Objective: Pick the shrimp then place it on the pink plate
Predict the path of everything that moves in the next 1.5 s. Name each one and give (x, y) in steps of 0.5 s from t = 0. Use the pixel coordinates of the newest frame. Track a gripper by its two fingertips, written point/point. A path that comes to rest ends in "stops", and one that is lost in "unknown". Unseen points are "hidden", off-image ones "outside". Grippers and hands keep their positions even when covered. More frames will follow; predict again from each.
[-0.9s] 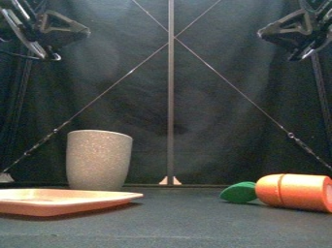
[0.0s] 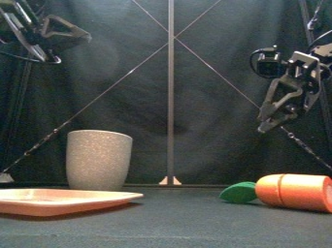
right gripper: (259, 118)/(260, 131) (266, 154)/(270, 162) (268, 179)/(273, 182) (265, 185)/(270, 184)

